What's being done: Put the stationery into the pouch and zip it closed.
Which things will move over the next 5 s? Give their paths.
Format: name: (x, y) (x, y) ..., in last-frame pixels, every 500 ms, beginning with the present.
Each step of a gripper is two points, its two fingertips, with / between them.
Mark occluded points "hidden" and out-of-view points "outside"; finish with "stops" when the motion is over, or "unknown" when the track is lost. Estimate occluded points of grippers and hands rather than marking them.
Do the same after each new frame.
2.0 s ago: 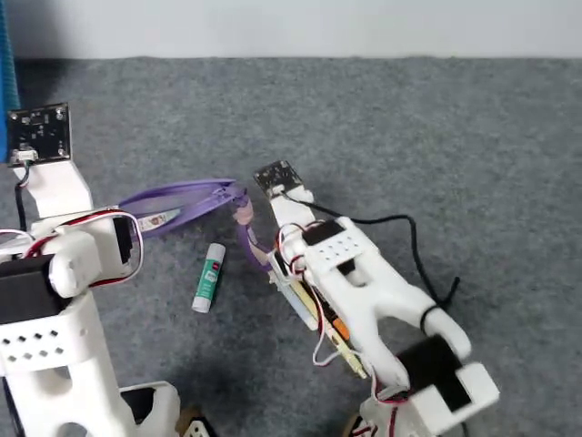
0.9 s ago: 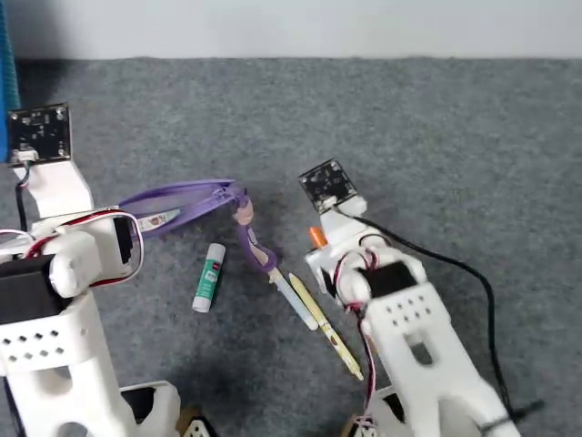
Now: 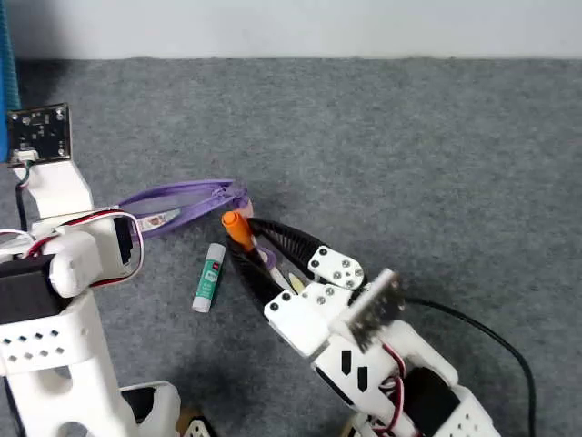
orange and black marker: (250, 251) (222, 218) (197, 192) (184, 190) (173, 185) (175, 170) (164, 164) (174, 176) (185, 189) (195, 201) (180, 219)
right gripper: (228, 239)/(248, 221) (202, 208)/(224, 188) (177, 182)/(200, 161) (159, 179)/(180, 158) (145, 175)/(165, 154) (147, 165)/(170, 143) (135, 158)/(158, 136) (152, 170)/(174, 150) (169, 182)/(190, 165) (186, 194)/(206, 179) (221, 234)/(266, 202)

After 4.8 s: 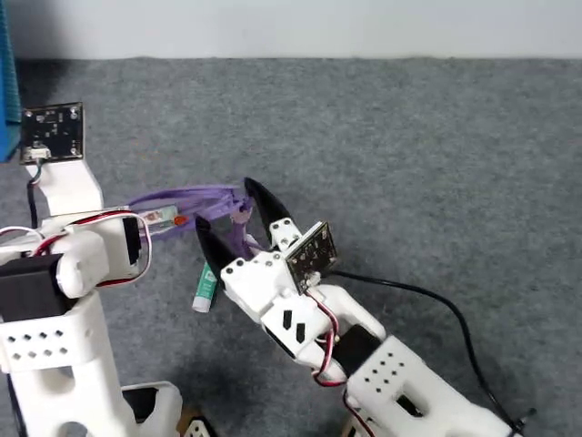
yellow pen: hidden (326, 325) (326, 325) (323, 328) (321, 332) (324, 336) (341, 337) (327, 297) (269, 243) (233, 222) (205, 209)
right gripper: (198, 217)/(246, 178) (256, 259)/(296, 238) (294, 300)/(321, 282) (298, 299)/(320, 286) (303, 298)/(318, 289) (309, 298)/(319, 293) (319, 294)/(330, 289) (301, 267)/(317, 255) (255, 221)/(274, 205) (223, 204)/(241, 187) (196, 197)/(213, 178)

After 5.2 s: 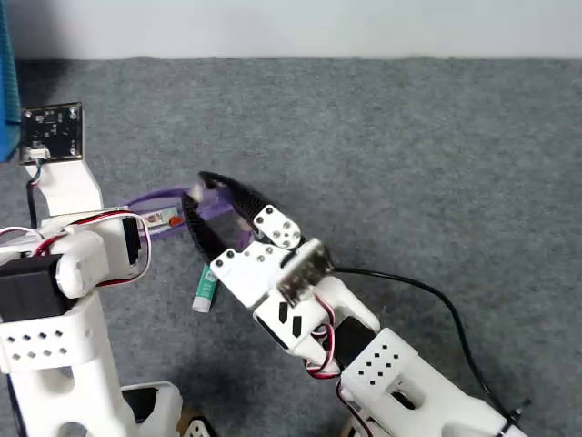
purple mesh zipper pouch: (180, 212) (179, 212) (176, 212) (176, 212) (176, 212) (165, 212) (151, 210) (151, 210) (151, 210) (151, 210) (168, 213)
orange and black marker: (176, 221) (175, 221) (170, 222) (170, 222) (170, 222) (160, 222) (145, 223) (145, 223) (145, 223) (145, 223) (160, 225)
yellow pen: (194, 204) (187, 215) (185, 215) (185, 215) (185, 215) (173, 216) (157, 218) (157, 218) (157, 218) (157, 218) (173, 218)
white and pale blue pen: hidden (285, 280) (285, 280) (285, 280) (285, 280) (285, 280) (285, 280) (285, 280) (286, 280) (312, 293) (290, 300)
left gripper: (114, 216)/(120, 222) (114, 216)/(120, 222) (108, 216)/(115, 222) (108, 216)/(115, 222) (108, 216)/(115, 222) (97, 216)/(103, 223) (84, 218)/(90, 224) (84, 218)/(90, 224) (84, 218)/(90, 224) (84, 218)/(90, 224) (102, 218)/(108, 225)
right gripper: (185, 194)/(201, 174) (221, 235)/(261, 204) (266, 285)/(292, 265) (271, 290)/(292, 274) (310, 287)/(331, 276) (291, 277)/(313, 264) (259, 260)/(282, 246) (252, 261)/(275, 247) (266, 254)/(276, 249) (283, 250)/(294, 245) (261, 263)/(275, 254)

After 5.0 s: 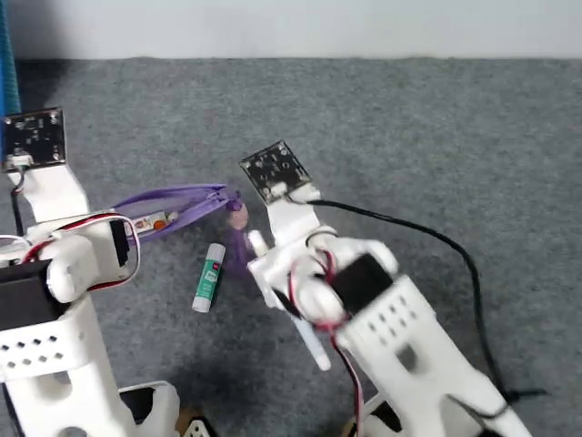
purple mesh zipper pouch: (168, 213) (168, 213) (168, 213) (167, 211) (168, 213) (170, 216) (170, 219) (162, 217) (147, 214) (111, 211) (99, 211)
orange and black marker: (160, 225) (160, 225) (160, 225) (158, 224) hidden hidden hidden hidden (133, 228) (102, 229) hidden
yellow pen: (173, 218) (173, 218) hidden hidden hidden hidden hidden hidden (157, 218) hidden hidden
white and pale blue pen: (290, 300) (229, 253) (192, 200) (179, 196) (157, 216) (151, 230) (174, 224) (176, 214) (177, 207) hidden hidden
left gripper: (102, 218)/(108, 225) (102, 218)/(108, 225) (102, 218)/(108, 225) (102, 218)/(108, 225) (102, 219)/(109, 225) (104, 219)/(110, 225) (102, 218)/(108, 225) (93, 218)/(99, 224) (79, 218)/(85, 224) (49, 218)/(55, 224) (38, 217)/(44, 223)
right gripper: (261, 263)/(275, 254) (201, 234)/(219, 222) (171, 193)/(192, 177) (155, 188)/(174, 171) (132, 221)/(148, 196) (129, 240)/(143, 215) (173, 243)/(190, 221) (211, 260)/(243, 238) (238, 275)/(280, 252) (222, 274)/(256, 254) (210, 263)/(236, 250)

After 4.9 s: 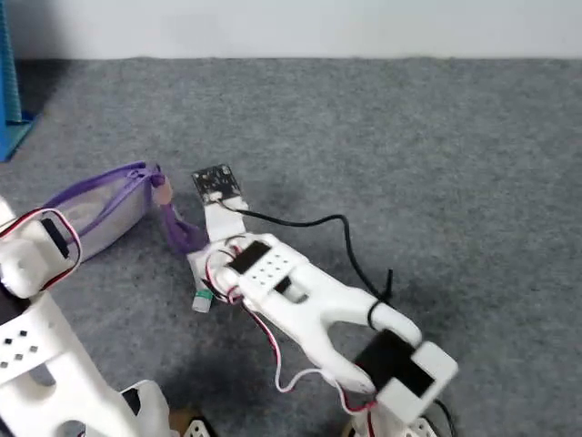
purple mesh zipper pouch: (97, 212) (108, 208) (119, 205) (157, 207) (214, 219) (224, 222) (224, 222) (224, 222) (224, 223) (217, 221) (217, 221)
green and white glue stick: (209, 278) (235, 277) (261, 276) (296, 272) (323, 277) (297, 241) (259, 185) (231, 185) (219, 202) (221, 216) (219, 213)
left gripper: (35, 218)/(42, 224) (49, 214)/(55, 221) (62, 211)/(68, 217) (98, 208)/(104, 214) (144, 207)/(150, 213) (151, 208)/(157, 215) (150, 208)/(156, 215) (150, 208)/(156, 215) (150, 208)/(156, 215) (144, 207)/(150, 213) (144, 207)/(150, 213)
right gripper: (205, 264)/(232, 250) (232, 258)/(254, 248) (258, 251)/(277, 247) (292, 240)/(312, 236) (319, 240)/(343, 234) (296, 206)/(324, 191) (262, 162)/(293, 141) (227, 168)/(254, 146) (207, 201)/(229, 177) (223, 210)/(283, 157) (280, 225)/(335, 198)

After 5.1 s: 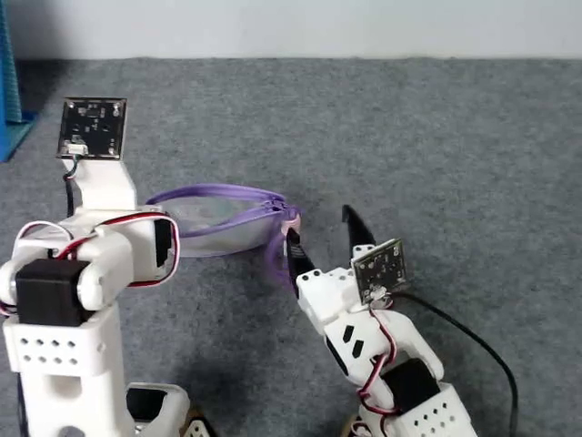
purple mesh zipper pouch: (216, 221) (216, 221) (215, 221) (215, 221) (215, 220) (215, 221) (249, 225) (284, 231) (302, 230) (317, 228) (333, 225)
green and white glue stick: (219, 213) (218, 213) (218, 213) (217, 213) (216, 212) (217, 213) hidden hidden hidden hidden (326, 214)
left gripper: (144, 207)/(150, 213) (143, 207)/(149, 214) (142, 208)/(148, 214) (141, 208)/(147, 215) (141, 208)/(147, 215) (141, 208)/(147, 215) (207, 174)/(250, 192) (279, 157)/(336, 187) (279, 143)/(337, 170) (244, 122)/(309, 142) (209, 102)/(280, 113)
right gripper: (291, 229)/(346, 206) (285, 227)/(332, 207) (280, 225)/(318, 208) (277, 222)/(307, 212) (278, 218)/(301, 219) (291, 239)/(310, 236) (305, 271)/(325, 268) (309, 280)/(332, 280) (311, 279)/(335, 278) (313, 274)/(337, 272) (316, 269)/(338, 267)

